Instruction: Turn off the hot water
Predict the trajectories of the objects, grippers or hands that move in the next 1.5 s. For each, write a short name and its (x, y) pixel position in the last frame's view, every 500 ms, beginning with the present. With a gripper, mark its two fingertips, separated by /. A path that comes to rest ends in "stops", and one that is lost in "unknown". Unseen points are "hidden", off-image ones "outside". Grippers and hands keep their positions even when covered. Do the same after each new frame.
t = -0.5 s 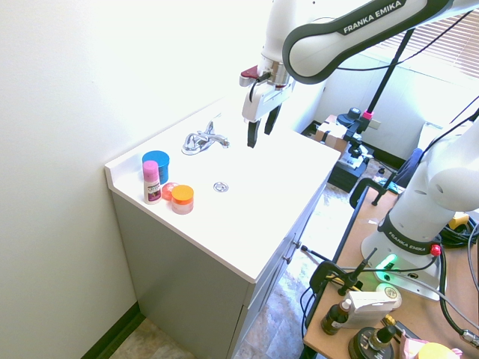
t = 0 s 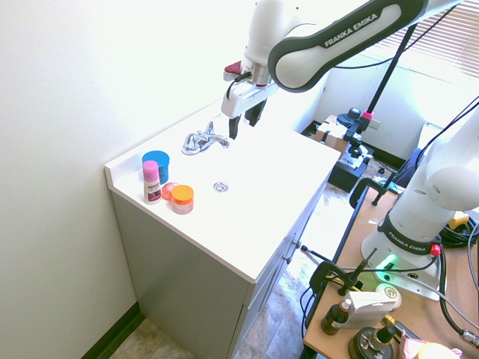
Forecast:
white gripper with black fingers: (233, 138)/(251, 126) (210, 134)/(231, 120) (205, 143)/(225, 129) (190, 145)/(212, 132)

